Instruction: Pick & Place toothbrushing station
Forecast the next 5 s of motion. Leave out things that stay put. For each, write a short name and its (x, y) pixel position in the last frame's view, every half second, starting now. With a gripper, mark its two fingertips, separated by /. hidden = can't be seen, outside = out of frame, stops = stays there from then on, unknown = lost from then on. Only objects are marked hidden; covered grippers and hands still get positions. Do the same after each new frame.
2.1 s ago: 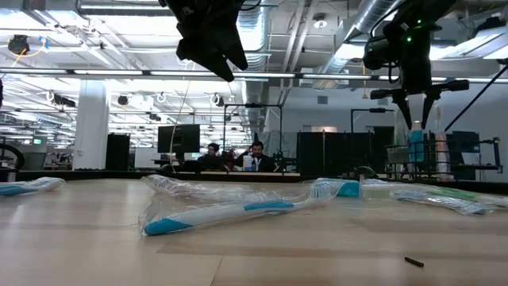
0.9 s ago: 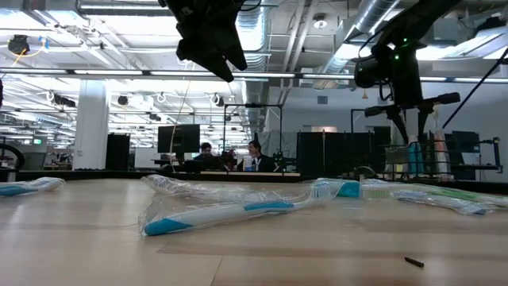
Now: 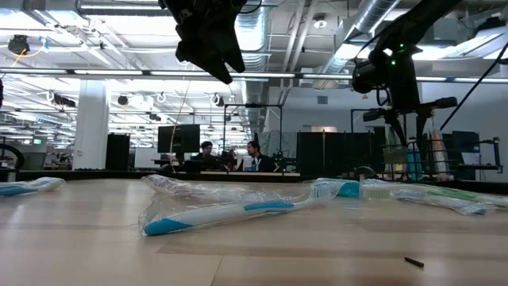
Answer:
robot's left gripper: (230, 84)/(242, 73) (230, 85)/(241, 75) (230, 85)/(241, 75) (229, 85)/(241, 76) (229, 85)/(241, 76) (230, 85)/(242, 76) (230, 85)/(242, 77) (231, 85)/(243, 75) (232, 85)/(244, 74) (232, 85)/(246, 72) (243, 78)/(253, 68)
robot's right gripper: (407, 149)/(417, 147) (406, 149)/(418, 147) (403, 149)/(420, 147) (400, 145)/(417, 143) (400, 137)/(416, 135) (395, 123)/(410, 124) (389, 109)/(404, 111) (375, 82)/(387, 87) (349, 51)/(357, 61) (375, 58)/(377, 61) (374, 69)/(374, 70)

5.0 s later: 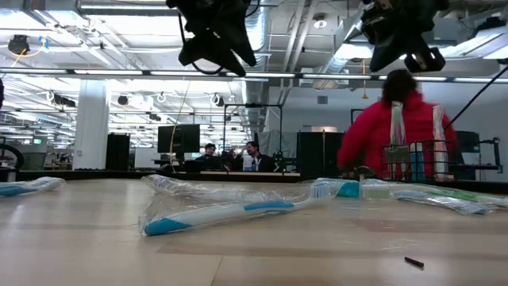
robot's left gripper: (245, 77)/(254, 68) (263, 78)/(263, 78) (242, 99)/(242, 99) (244, 90)/(244, 90) (246, 87)/(246, 87) stops
robot's right gripper: (373, 70)/(374, 71) (365, 110)/(365, 110) (357, 139)/(357, 139) (370, 145)/(370, 145) (361, 165)/(361, 165) (354, 184)/(354, 184) (334, 170)/(334, 170) (328, 168)/(328, 168) (337, 169)/(337, 169) (347, 177)/(347, 177) (346, 177)/(346, 177)

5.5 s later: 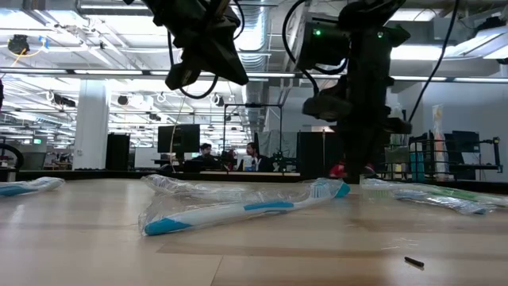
teal tube with white cap: (334, 188) (334, 188) (334, 188) (325, 188) (321, 188) (321, 188) (316, 188) stops
robot's left gripper: (245, 84)/(245, 84) (245, 83)/(245, 83) (245, 83)/(245, 83) (245, 83)/(245, 83) (245, 82)/(245, 82) (245, 81)/(245, 81) (244, 81)/(244, 81) (244, 82)/(244, 82) (269, 96)/(269, 96) (305, 125)/(305, 125) (315, 119)/(315, 119)
robot's right gripper: (353, 178)/(353, 178) (351, 178)/(351, 178) (351, 184)/(351, 184) (345, 184)/(345, 184) (314, 161)/(314, 161) (345, 182)/(345, 182) (304, 180)/(304, 180) (308, 138)/(308, 138) (330, 65)/(330, 65) (356, 47)/(356, 47) (373, 15)/(373, 15)

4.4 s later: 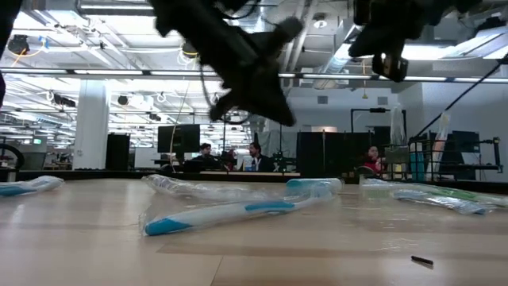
teal tube with white cap: (313, 188) (313, 188) (313, 188) (313, 188) (313, 188) (313, 188) (313, 188) (313, 187) (312, 187) (312, 185) (314, 176)
robot's left gripper: (293, 125)/(293, 125) (317, 111)/(317, 111) (317, 116)/(317, 116) (311, 147)/(332, 134) (309, 141)/(331, 138) (306, 170)/(329, 170) (301, 184)/(324, 186) (294, 186)/(317, 187) (293, 192)/(313, 193) (296, 192)/(308, 193) (298, 182)/(310, 182)
robot's right gripper: (351, 55)/(351, 55) (370, 17)/(370, 17) outside (363, 16)/(363, 16) (365, 20)/(365, 20) (364, 29)/(364, 29) (364, 31)/(364, 31) (364, 31)/(364, 31) (364, 31)/(364, 31) (364, 31)/(364, 31) (365, 18)/(368, 37)

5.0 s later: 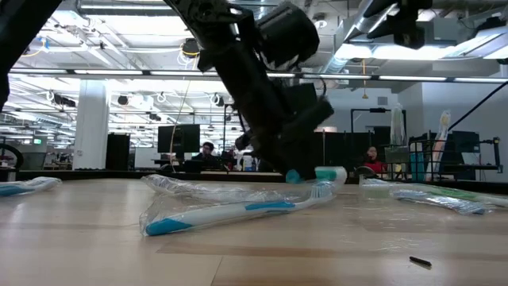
teal tube with white cap: (314, 176) (313, 140) (312, 104) (311, 68) (311, 64) (310, 60) (311, 58) (312, 57) (312, 57) (312, 56) (316, 52)
robot's left gripper: (298, 182)/(310, 182) (301, 137)/(314, 135) (299, 116)/(310, 116) (299, 75)/(310, 74) (296, 66)/(307, 65) (297, 65)/(308, 64) (299, 64)/(310, 63) (300, 63)/(311, 62) (300, 63)/(311, 62) (300, 63)/(311, 61) (304, 59)/(314, 58)
robot's right gripper: (365, 18)/(368, 37) (365, 23)/(370, 39) (364, 22)/(370, 40) (340, 35)/(346, 49) (334, 40)/(345, 62) (323, 37)/(333, 58) (323, 41)/(331, 59) stops

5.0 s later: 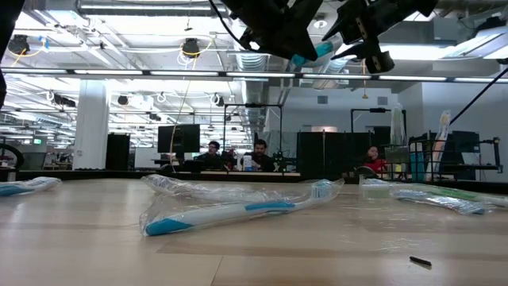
teal tube with white cap: (316, 52) (317, 50) (317, 49) (318, 48) (319, 46) (319, 45) (319, 45) (329, 51) (356, 61) (388, 65) (418, 64)
robot's left gripper: (304, 59)/(314, 58) (304, 58)/(315, 56) (304, 57)/(315, 56) (305, 55)/(316, 54) (305, 54)/(316, 53) (306, 54)/(317, 52) (306, 53)/(319, 51) (279, 20)/(300, 8) (272, 30)/(289, 21) (260, 45)/(272, 33) (231, 49)/(241, 39)
robot's right gripper: (323, 42)/(331, 59) (324, 36)/(330, 51) (323, 36)/(330, 50) (322, 36)/(329, 51) (318, 34)/(324, 48) (319, 32)/(326, 46) (322, 36)/(326, 46) (326, 39)/(330, 48) (356, 55)/(361, 61) (382, 65)/(387, 71) (413, 50)/(420, 53)

